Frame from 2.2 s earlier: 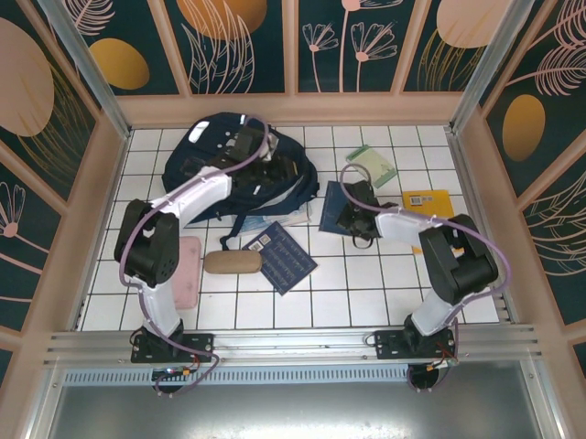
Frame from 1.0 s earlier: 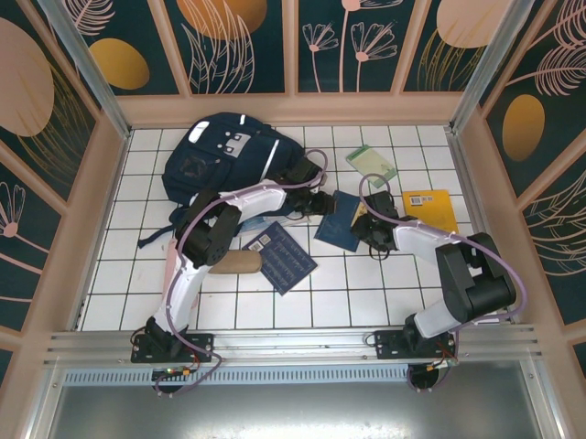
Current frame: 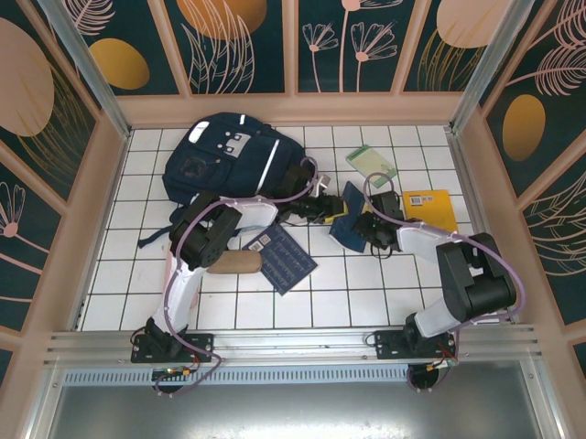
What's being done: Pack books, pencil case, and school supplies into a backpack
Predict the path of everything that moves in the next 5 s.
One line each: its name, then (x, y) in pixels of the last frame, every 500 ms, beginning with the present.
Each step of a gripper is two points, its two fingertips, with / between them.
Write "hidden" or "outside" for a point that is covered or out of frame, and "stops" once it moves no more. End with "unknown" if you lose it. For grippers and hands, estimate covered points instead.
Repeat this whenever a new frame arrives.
blue book with yellow label: (353, 218) (352, 208) (351, 198) (350, 188) (350, 196) (352, 195) (335, 187) (318, 180) (301, 172) hidden hidden
left gripper: (348, 208)/(337, 217) (346, 201)/(338, 209) (343, 195)/(338, 200) (341, 188)/(339, 192) (327, 170)/(313, 180) (297, 177)/(286, 177) (286, 162)/(278, 163) (275, 148)/(270, 150) (265, 134)/(262, 137) (263, 128)/(260, 132) (261, 123)/(258, 127)
right gripper: (353, 227)/(367, 234) (355, 216)/(367, 223) (357, 204)/(366, 212) (359, 193)/(365, 201) (360, 198)/(363, 201) (361, 197)/(363, 200) (344, 188)/(347, 192) (327, 180)/(330, 184) (310, 172)/(313, 176) (289, 170)/(292, 174) (267, 168)/(270, 172)

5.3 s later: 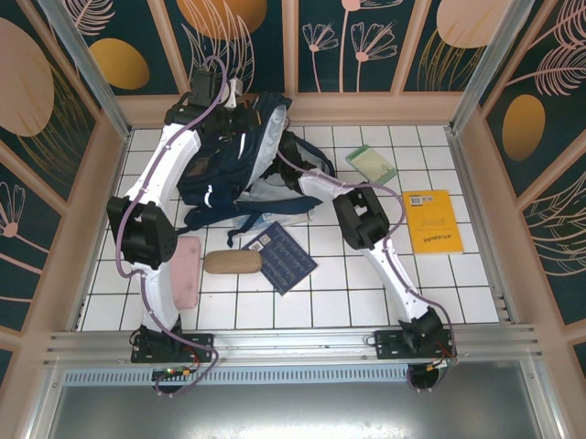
yellow book: (432, 222) (432, 222) (432, 222) (432, 222) (432, 222) (432, 222) (432, 222) (432, 222) (431, 222) (390, 219) (364, 227)
left gripper: (260, 120)/(257, 123) (258, 122)/(255, 125) (258, 125)/(255, 129) (257, 125)/(255, 129) (256, 125)/(253, 129) (256, 126)/(254, 130) (264, 141)/(261, 145) (270, 149)/(262, 157) (283, 158)/(266, 168) (299, 165)/(279, 174) (316, 183)/(297, 188)
right gripper: (255, 167)/(257, 171) (264, 169)/(268, 179) (268, 171)/(275, 182) (267, 172)/(274, 182) (260, 172)/(266, 181) (264, 171)/(270, 181) (310, 172)/(323, 184) (394, 196)/(405, 207) (416, 212)/(427, 222) (369, 209)/(382, 220) (343, 215)/(357, 225)

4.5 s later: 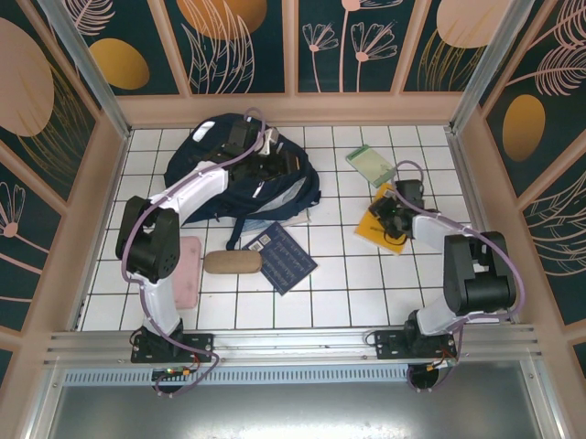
yellow book: (390, 219) (364, 227) (364, 227) (364, 226) (360, 225) (359, 226) (342, 224) (341, 224) (345, 224) (350, 223) (356, 225)
left gripper: (299, 165)/(279, 174) (316, 183)/(297, 188) (346, 195)/(325, 199) (349, 207)/(329, 210) (345, 206)/(330, 213) (345, 204)/(337, 214) (347, 202)/(326, 217) (333, 192)/(321, 203) (337, 203)/(321, 209) (342, 213)/(322, 215) (343, 209)/(331, 219)
right gripper: (369, 209)/(382, 220) (343, 215)/(357, 225) (377, 216)/(390, 225) (370, 217)/(383, 227) (365, 215)/(379, 225) (365, 215)/(379, 225) (360, 214)/(373, 225) (355, 219)/(369, 228) (360, 219)/(373, 228) (364, 219)/(376, 227) (368, 219)/(380, 227)

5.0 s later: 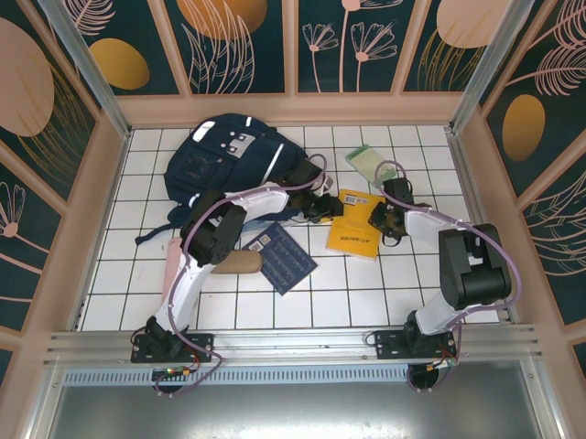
yellow book: (356, 225) (357, 221) (355, 214) (355, 205) (355, 198) (357, 203) (359, 206) (353, 204) (330, 186) (312, 177) hidden
left gripper: (343, 209)/(331, 219) (353, 209)/(344, 217) (352, 204)/(349, 208) (351, 196)/(348, 200) (345, 189)/(341, 192) (315, 184)/(306, 184) (294, 186)/(285, 184) (292, 182)/(287, 181) (277, 147)/(274, 149) (266, 127)/(263, 131) (265, 122)/(262, 125)
right gripper: (368, 219)/(380, 227) (369, 220)/(381, 229) (370, 203)/(386, 222) (367, 202)/(378, 216) (365, 202)/(372, 211) (367, 203)/(372, 209) (369, 204)/(372, 208) (363, 203)/(366, 207) (340, 185)/(343, 189) (306, 171)/(309, 175) (269, 163)/(272, 166)

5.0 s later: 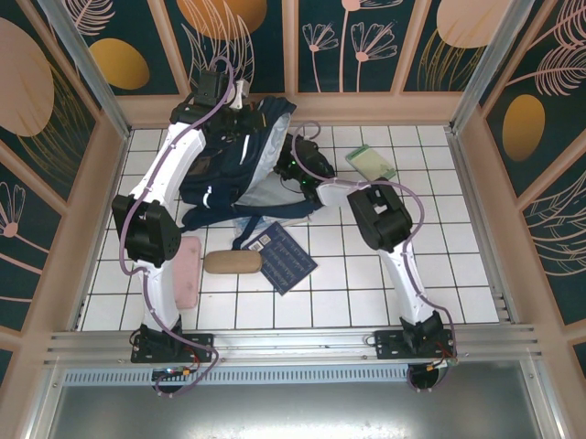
navy book with barcode: (279, 258) (279, 258) (279, 258) (279, 258) (279, 258) (282, 258) (294, 257) (310, 254) (328, 250) (345, 247) (344, 244)
left gripper: (265, 122)/(262, 125) (266, 122)/(263, 125) (263, 119)/(260, 123) (264, 120)/(261, 124) (268, 125)/(266, 129) (268, 127)/(266, 131) (268, 133)/(266, 137) (277, 149)/(271, 154) (292, 172)/(281, 179) (307, 196)/(291, 204) (316, 215)/(299, 221)
right gripper: (269, 163)/(272, 166) (261, 166)/(264, 170) (266, 162)/(271, 173) (279, 158)/(286, 171) (300, 163)/(311, 177) (290, 213)/(303, 220) (298, 229)/(311, 234) (313, 236)/(326, 242) (332, 238)/(346, 245) (351, 240)/(366, 248) (350, 242)/(365, 250)

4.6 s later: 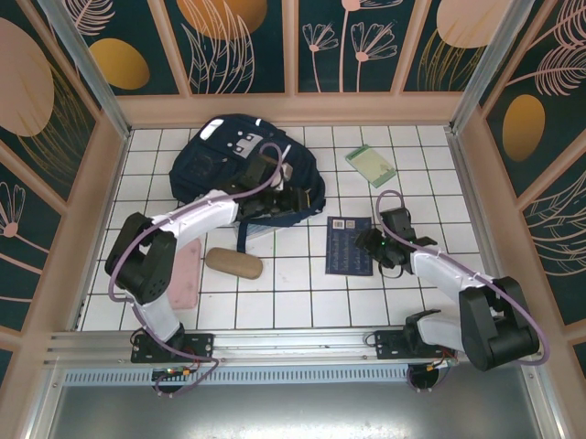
navy book with barcode: (349, 246) (343, 244) (337, 241) (344, 237) (345, 238) (339, 241) (337, 242) (338, 242) (344, 238) (345, 238) (353, 214)
left gripper: (309, 200)/(293, 209) (318, 219)/(301, 224) (326, 237)/(309, 240) (330, 226)/(323, 235) (334, 222)/(324, 233) (326, 228)/(310, 235) (325, 231)/(307, 235) (330, 234)/(313, 238) (339, 233)/(328, 241) (337, 236)/(332, 241) (344, 216)/(341, 220)
right gripper: (355, 241)/(370, 249) (349, 242)/(363, 250) (343, 244)/(357, 251) (344, 244)/(358, 251) (344, 247)/(358, 253) (344, 248)/(358, 254) (345, 249)/(359, 254) (346, 249)/(359, 254) (348, 249)/(360, 254) (348, 235)/(364, 250) (357, 219)/(375, 243)

